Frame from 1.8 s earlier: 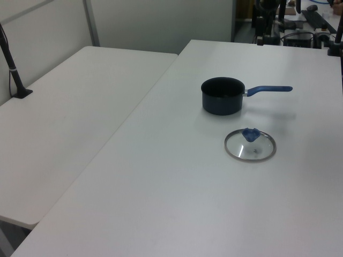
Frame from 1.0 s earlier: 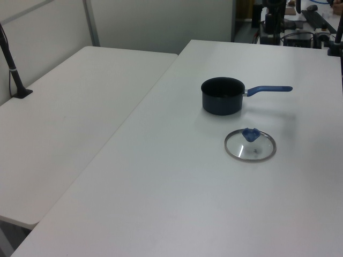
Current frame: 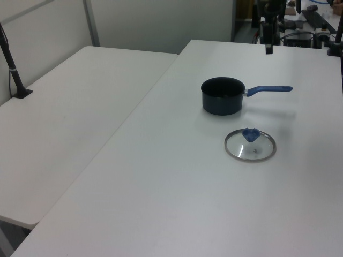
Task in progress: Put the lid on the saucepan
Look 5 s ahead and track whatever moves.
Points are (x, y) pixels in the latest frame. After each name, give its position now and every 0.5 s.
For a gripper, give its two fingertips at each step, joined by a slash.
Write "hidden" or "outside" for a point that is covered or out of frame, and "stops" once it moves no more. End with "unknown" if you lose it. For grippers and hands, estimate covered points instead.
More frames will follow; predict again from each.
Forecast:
glass lid with blue knob: (250, 145) (250, 145) (250, 145) (250, 145) (250, 145) (250, 145) (250, 145) (250, 145) (250, 145) (249, 142) (249, 135)
gripper: (273, 45)/(269, 54) (265, 65)/(262, 76) (262, 88)/(262, 101) (253, 104)/(252, 118) (250, 117)/(250, 133) (249, 127)/(248, 143) (249, 129)/(249, 146) (249, 132)/(249, 145) (249, 133)/(248, 144) (248, 131)/(247, 142) (250, 123)/(249, 134)

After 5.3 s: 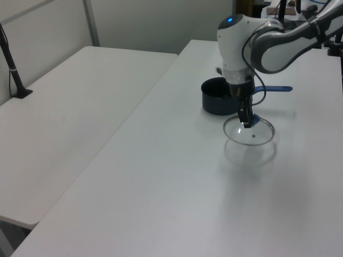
glass lid with blue knob: (249, 130) (247, 118) (247, 115) (246, 109) (243, 101) (240, 92) (237, 85) (233, 82) (231, 80) (229, 79) (226, 80)
gripper: (250, 118)/(248, 129) (248, 106)/(246, 116) (248, 103)/(245, 113) (248, 97)/(245, 107) (245, 88)/(241, 97) (244, 81)/(239, 90) (240, 73)/(235, 81) (237, 71)/(231, 79) (234, 71)/(228, 78) (233, 69)/(227, 76) (230, 69)/(223, 76)

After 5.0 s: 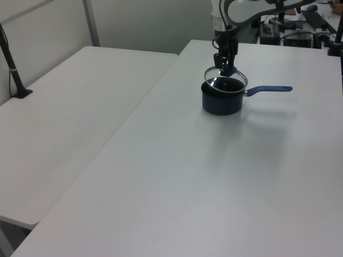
glass lid with blue knob: (226, 80) (221, 85) (221, 86) (221, 85) (223, 84) (224, 83) (224, 86) (224, 87) (223, 87) (222, 88) (220, 87)
gripper: (231, 69)/(224, 76) (225, 75)/(219, 82) (225, 75)/(218, 83) (225, 76)/(218, 83) (227, 73)/(220, 81) (228, 72)/(221, 80) (227, 76)/(220, 83) (227, 77)/(220, 85) (226, 78)/(219, 85) (224, 78)/(217, 85) (222, 78)/(215, 85)

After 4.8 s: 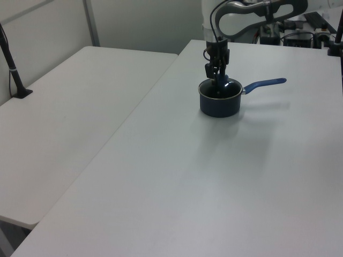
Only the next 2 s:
gripper: (222, 78)/(215, 85) (223, 77)/(215, 85) (223, 67)/(212, 78) (237, 48)/(227, 59) (256, 43)/(248, 54)

